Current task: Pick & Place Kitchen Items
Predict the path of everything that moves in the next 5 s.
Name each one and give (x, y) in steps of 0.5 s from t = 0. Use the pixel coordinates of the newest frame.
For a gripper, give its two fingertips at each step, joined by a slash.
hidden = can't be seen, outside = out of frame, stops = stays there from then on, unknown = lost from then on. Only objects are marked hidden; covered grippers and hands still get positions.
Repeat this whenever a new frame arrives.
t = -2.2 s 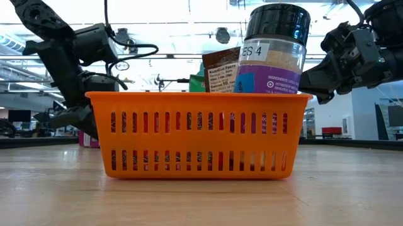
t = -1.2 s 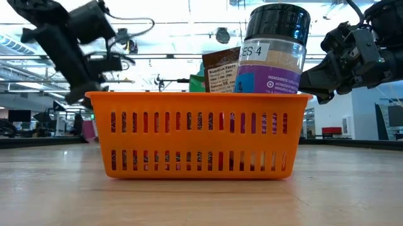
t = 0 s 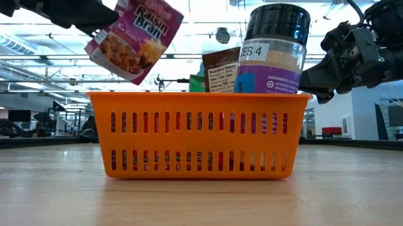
purple Raisin Bran cereal box: (135, 35) (156, 51) (160, 55) (165, 70) (170, 85) (176, 100) (179, 102) (182, 104) (183, 106) (180, 106) (178, 106)
robot's left gripper: (118, 17)/(118, 17) (139, 36)/(139, 36) (147, 42)/(147, 42) (145, 55)/(145, 55) (156, 71)/(156, 71) (173, 90)/(173, 89) (176, 98)/(178, 96) (178, 101)/(180, 96) (179, 92)/(181, 81) (161, 72)/(161, 61) (82, 22)/outside

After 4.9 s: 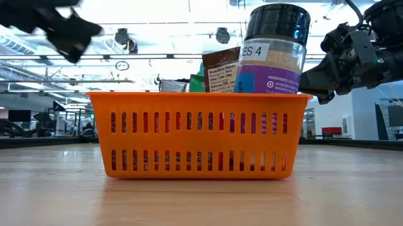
small silvery pink packet: hidden hidden hidden hidden hidden hidden hidden hidden hidden (48, 92) (127, 56)
robot's left gripper: (103, 29)/(82, 4) (44, 64)/(19, 37) outside outside outside outside outside outside outside (63, 93)/(62, 93) (133, 56)/(134, 56)

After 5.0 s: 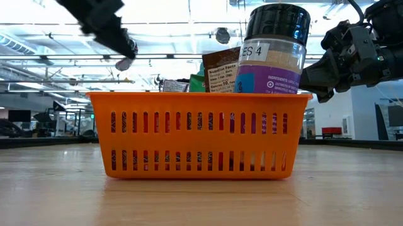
small silvery pink packet: (127, 56) (165, 66) (195, 73) hidden hidden hidden hidden hidden hidden hidden hidden
robot's left gripper: (133, 56)/(134, 56) (172, 62)/(173, 61) (200, 71)/(201, 70) (204, 90)/(206, 90) (204, 91)/(208, 89) (198, 82)/(203, 79) (156, 40)/(151, 30) outside outside outside outside

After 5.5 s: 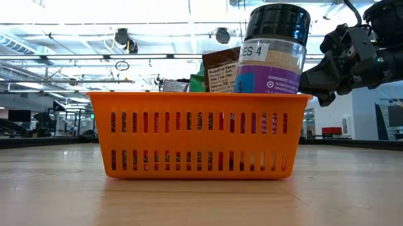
red Froot Loops cereal box: hidden hidden hidden hidden hidden (72, 39) (104, 51) (136, 62) (149, 70) (157, 89) (157, 91)
robot's left gripper: outside outside outside outside outside (62, 3)/(62, 3) (118, 28)/(118, 28) (130, 34)/(130, 34) (141, 46)/(141, 46) (144, 65)/(142, 59) (147, 65)/(144, 54)

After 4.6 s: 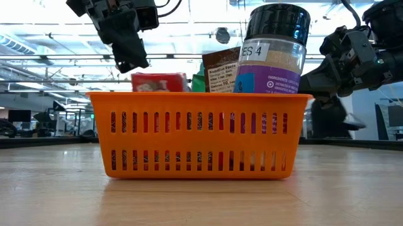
robot's left gripper: (145, 66)/(143, 58) (145, 59)/(141, 48) (123, 39)/(120, 31) (94, 62)/(87, 54) (93, 72)/(89, 68) (96, 82)/(94, 80) stops
robot's right gripper: (296, 90)/(295, 92) (292, 72)/(292, 75) (297, 66)/(296, 69) (307, 69)/(307, 71) (312, 58)/(312, 60) (311, 65)/(310, 66) (309, 56)/(308, 58) (310, 54)/(309, 56) (305, 58)/(305, 60) stops

